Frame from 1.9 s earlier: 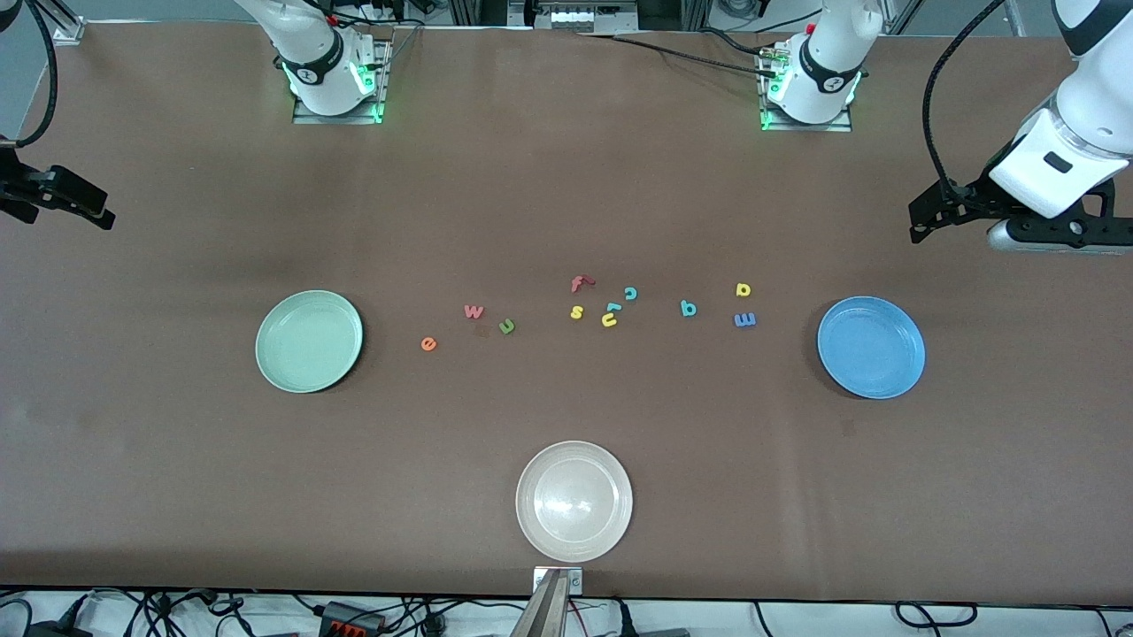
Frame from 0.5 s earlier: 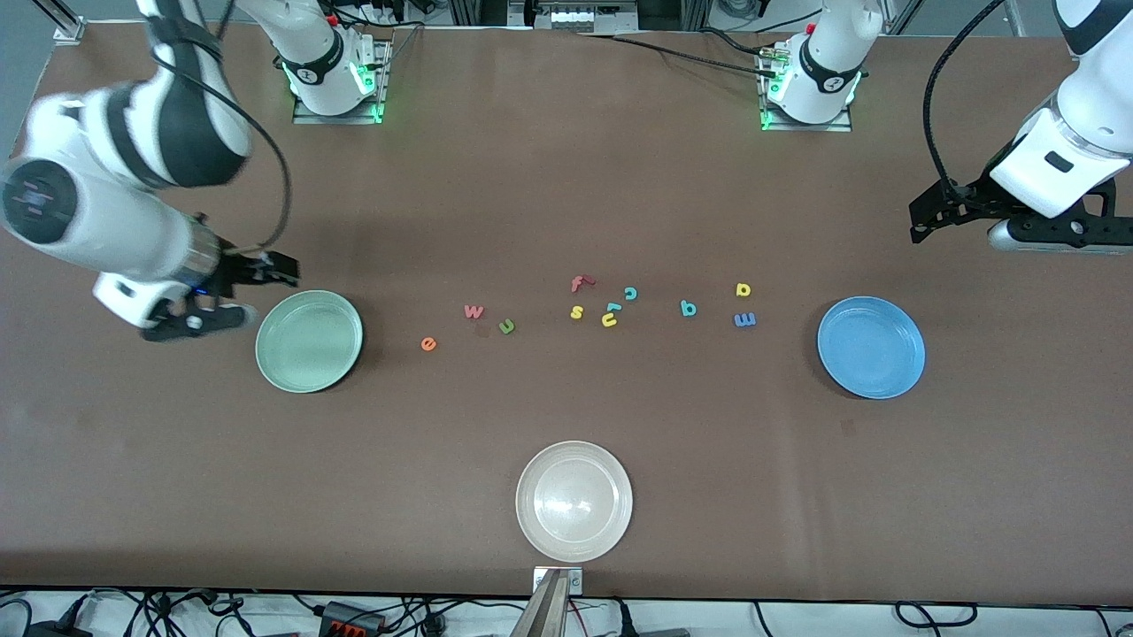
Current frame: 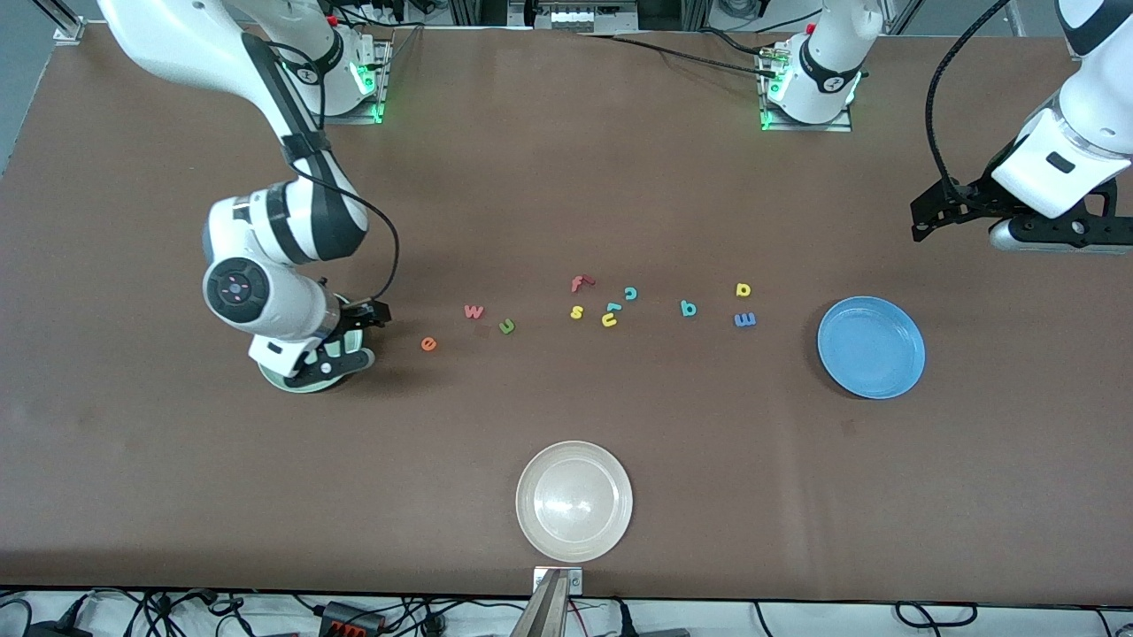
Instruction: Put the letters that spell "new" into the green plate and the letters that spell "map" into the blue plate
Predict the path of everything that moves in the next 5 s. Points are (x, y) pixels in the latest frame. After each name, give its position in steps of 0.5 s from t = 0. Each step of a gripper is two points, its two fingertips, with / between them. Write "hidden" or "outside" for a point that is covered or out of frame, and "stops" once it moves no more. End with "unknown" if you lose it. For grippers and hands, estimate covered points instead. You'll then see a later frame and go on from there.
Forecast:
orange letter e: (428, 343) (428, 343) hidden hidden hidden hidden hidden hidden hidden hidden (328, 336)
robot's left gripper: (916, 236)/(986, 238) (916, 235)/(987, 237) (916, 235)/(987, 237) (916, 235)/(987, 237) (903, 237)/(972, 240) (856, 260)/(919, 266) (793, 300)/(846, 318) (773, 316)/(813, 350) (733, 309)/(765, 342) (724, 297)/(754, 328) (732, 308)/(742, 319)
robot's right gripper: (330, 337)/(378, 323) (371, 348)/(417, 335) (399, 345)/(440, 338) (409, 346)/(442, 341) (416, 348)/(445, 343) (424, 348)/(439, 346) (413, 352)/(428, 350) (318, 348)/(333, 347) (315, 335)/(331, 335) (315, 349)/(360, 344) (422, 351)/(465, 336)

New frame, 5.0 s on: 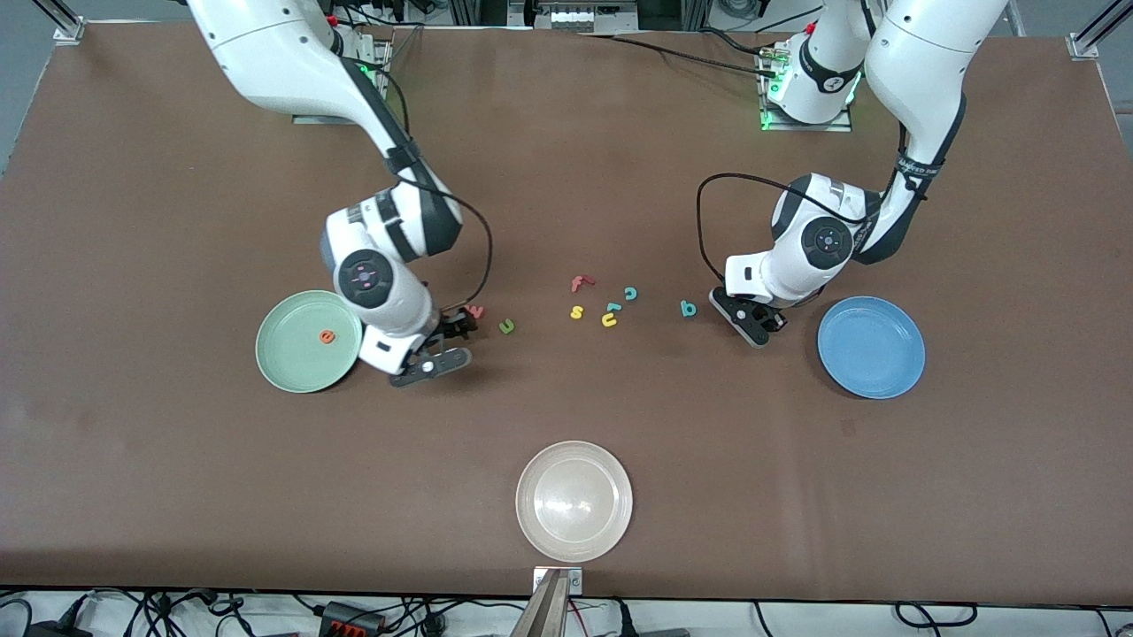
robot's left gripper: (732, 308)/(742, 319) (753, 313)/(762, 322) (851, 329)/(863, 338) (847, 323)/(875, 343) (764, 313)/(810, 333) (676, 307)/(722, 316) (672, 305)/(701, 310) (681, 307)/(695, 310) (714, 308)/(728, 310) (823, 328)/(838, 332) (853, 343)/(867, 348)
robot's right gripper: (422, 351)/(465, 336) (478, 337)/(509, 324) (490, 335)/(519, 323) (493, 334)/(516, 324) (494, 333)/(517, 323) (501, 331)/(512, 326) (455, 348)/(468, 345) (331, 347)/(345, 347) (292, 341)/(305, 341) (298, 339)/(311, 339) (292, 345)/(329, 346)

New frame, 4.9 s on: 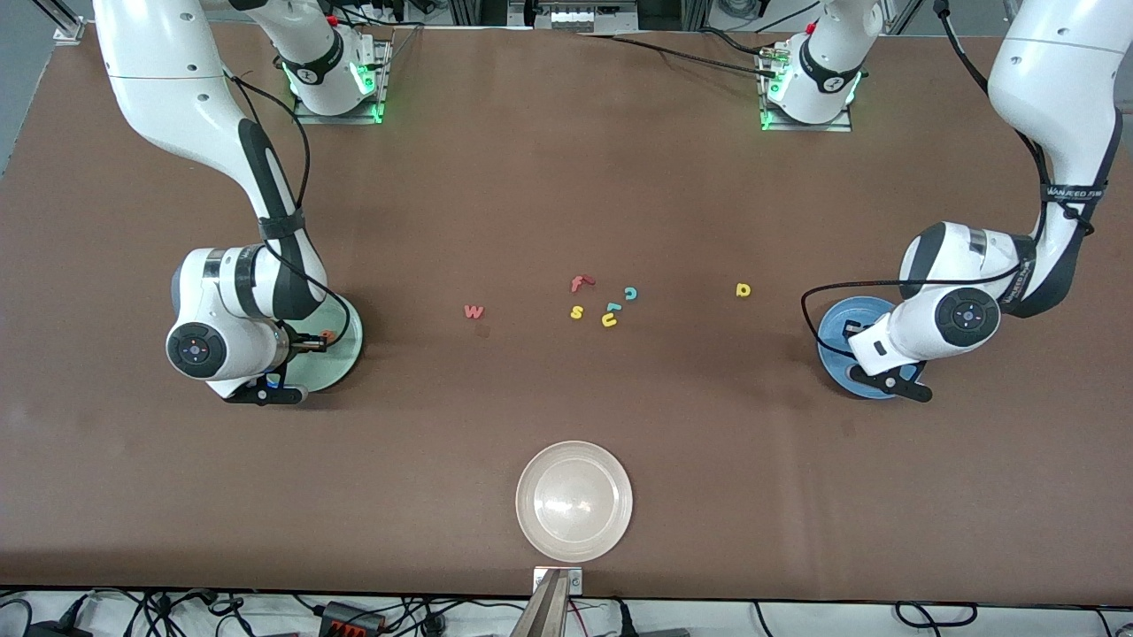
robot's left gripper: (858, 342)/(872, 346) (849, 344)/(863, 348) (849, 344)/(862, 349) (837, 341)/(868, 351) (783, 299)/(830, 314) (724, 278)/(766, 294) (724, 278)/(764, 294) (731, 286)/(764, 297) (743, 293)/(755, 297) (785, 307)/(799, 312) (866, 327)/(881, 334)
robot's right gripper: (291, 341)/(319, 342) (354, 340)/(403, 333) (420, 313)/(465, 317) (417, 311)/(464, 317) (420, 323)/(463, 301) (449, 321)/(471, 280) (454, 327)/(468, 289) (475, 319)/(485, 286) (475, 321)/(483, 289) (472, 323)/(480, 290) (466, 320)/(474, 289)

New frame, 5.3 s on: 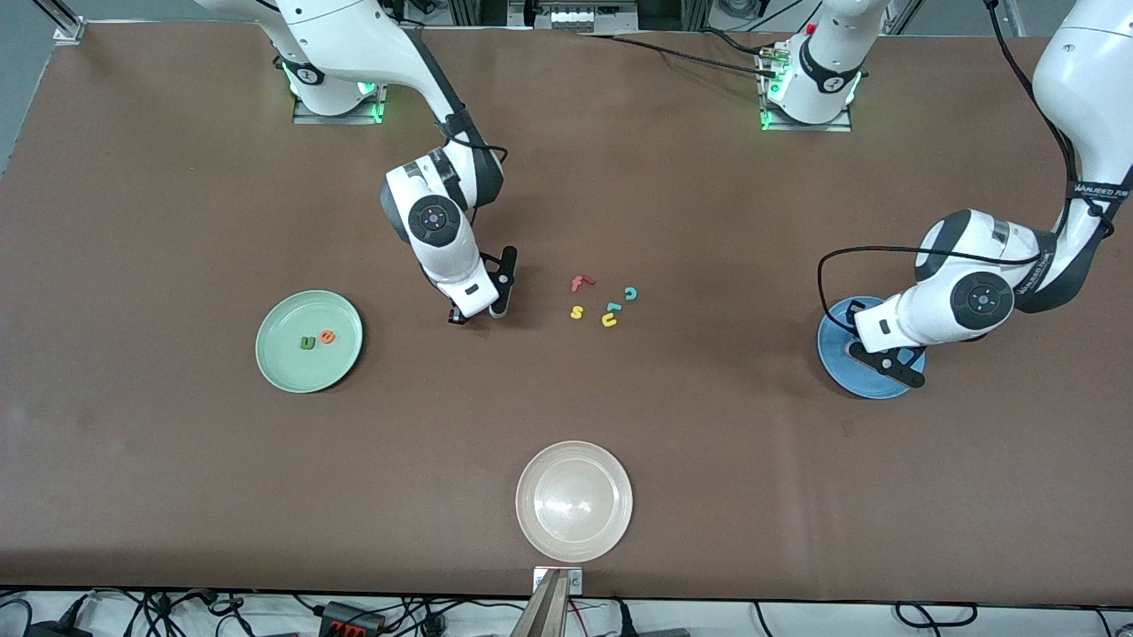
robot's left gripper: (857, 327)/(872, 334) (852, 323)/(896, 345) (874, 316)/(928, 341) (891, 296)/(950, 321) (909, 284)/(974, 298) (934, 267)/(1002, 271) (914, 254)/(980, 258) stops
robot's right gripper: (469, 313)/(473, 299) (427, 324)/(432, 312) (294, 333)/(305, 324) (264, 329)/(276, 324) (269, 340)/(282, 335) (265, 347)/(301, 338) (227, 349)/(276, 344) (211, 350)/(265, 356) (90, 304)/(154, 316) (1, 258)/(71, 269) outside/(66, 256)

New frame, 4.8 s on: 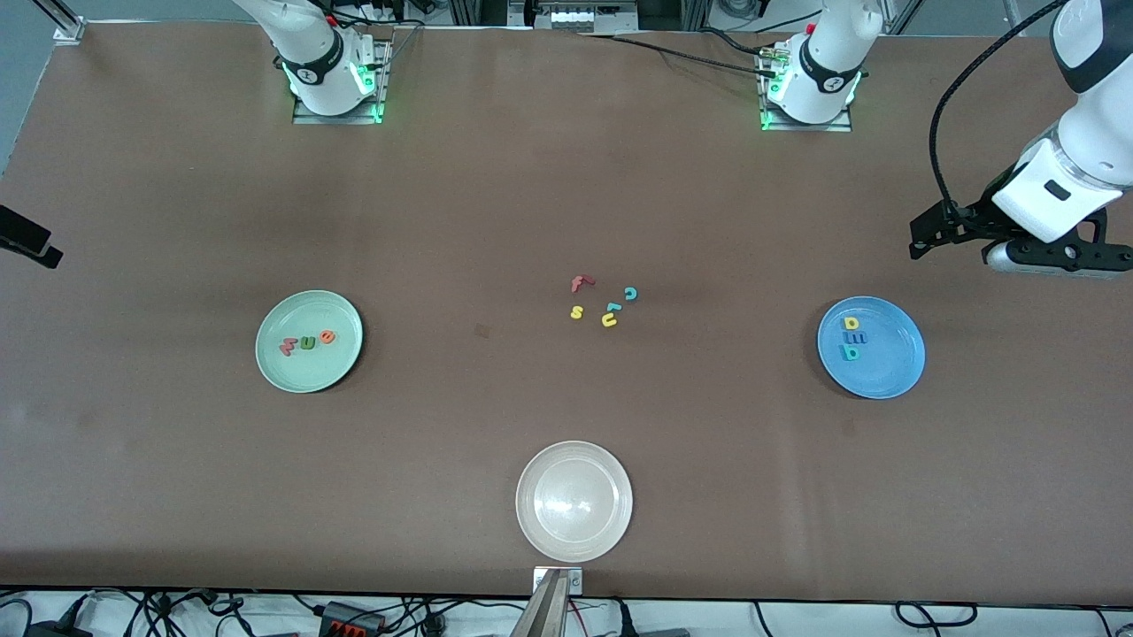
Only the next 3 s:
robot's right gripper: outside/(57, 262) (9, 241)/(79, 249) (23, 218)/(93, 226) (27, 217)/(97, 225) (38, 208)/(106, 216) stops

